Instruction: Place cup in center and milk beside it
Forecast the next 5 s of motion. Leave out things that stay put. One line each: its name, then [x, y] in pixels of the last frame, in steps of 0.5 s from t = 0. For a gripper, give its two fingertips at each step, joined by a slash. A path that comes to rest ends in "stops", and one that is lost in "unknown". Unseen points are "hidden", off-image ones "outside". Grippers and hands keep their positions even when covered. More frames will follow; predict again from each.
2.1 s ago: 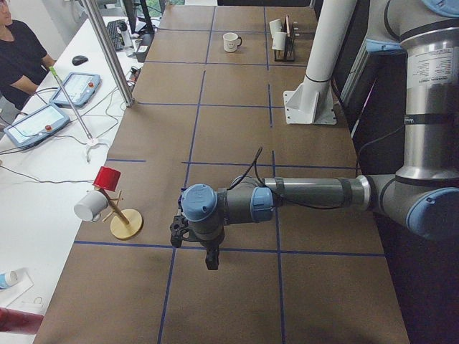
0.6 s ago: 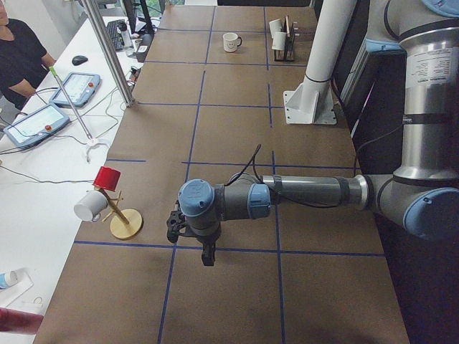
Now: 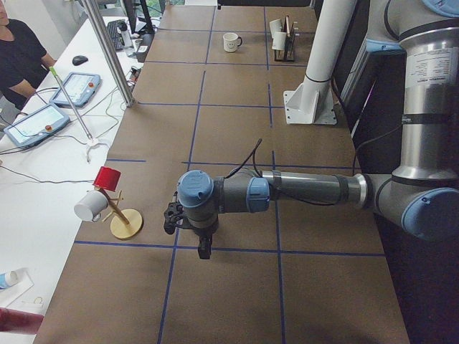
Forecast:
white mug with dark handle: [232, 42] [232, 42] [231, 42] [231, 43] [230, 43] [226, 49] [220, 60] [213, 72] [210, 80] [212, 86] [214, 92]
robot's left gripper: [208, 254]/[211, 227] [207, 251]/[211, 224] [207, 250]/[210, 224] [206, 249]/[210, 223] [206, 246]/[210, 220] stops
robot's right gripper: [220, 10]/[221, 5] [223, 25]/[224, 21] [226, 34]/[228, 29] [229, 40]/[230, 34] [229, 40]/[230, 38] [228, 35]/[228, 35] [219, 31]/[219, 31] [214, 59]/[215, 58] [212, 82]/[213, 81] [216, 87]/[216, 87] [215, 88]/[218, 85]

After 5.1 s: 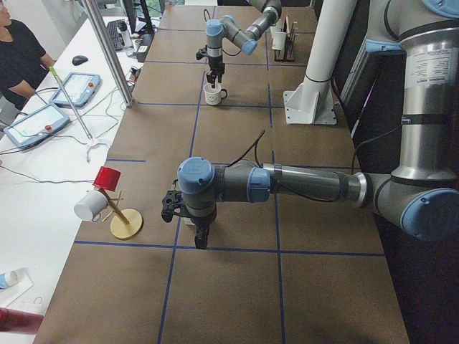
blue and white milk carton: [192, 206] [192, 206] [192, 206] [192, 206] [192, 206] [192, 206] [192, 206] [192, 198] [191, 183] [191, 168] [199, 141]
robot's left gripper: [204, 244]/[209, 218] [201, 230]/[207, 204] [194, 203]/[201, 179] [190, 199]/[196, 176] [181, 200]/[187, 179] [182, 205]/[188, 183] [185, 206]/[191, 185] [187, 205]/[192, 188] [187, 198]/[189, 189] [188, 157]/[190, 148] [197, 118]/[198, 111]
robot's right gripper: [214, 88]/[219, 84] [209, 82]/[218, 76] [206, 68]/[213, 62] [206, 53]/[211, 47] [208, 46]/[212, 40] [208, 44]/[212, 38] [207, 43]/[211, 37] [207, 42]/[211, 36] [208, 39]/[212, 33] [211, 32]/[213, 25] [219, 19]/[218, 12]

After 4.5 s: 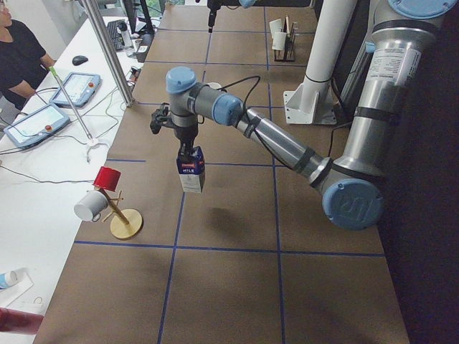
blue and white milk carton: [191, 171] [198, 144] [205, 117] [209, 99] [210, 93] [210, 94] stops
robot's left gripper: [188, 162]/[190, 153] [195, 120]/[196, 113] [205, 102]/[206, 96] [206, 91]/[206, 84] [208, 85]/[209, 79] [206, 85]/[207, 80] [207, 88]/[208, 82] [206, 90]/[206, 83] [205, 92]/[205, 79] [203, 85]/[203, 72] [203, 101]/[206, 87]
robot's right gripper: [211, 33]/[213, 26] [218, 20]/[218, 13] [223, 9]/[221, 2] [224, 4]/outside stops

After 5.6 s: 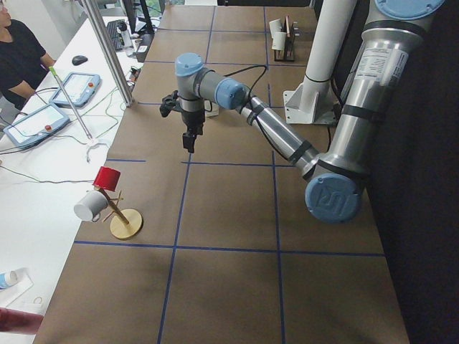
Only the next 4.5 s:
robot's left gripper: [192, 151]/[200, 135] [184, 211]/[193, 189] [193, 249]/[202, 223] [197, 257]/[204, 232] [202, 261]/[208, 235] [203, 262]/[208, 235] [203, 261]/[208, 235] stops

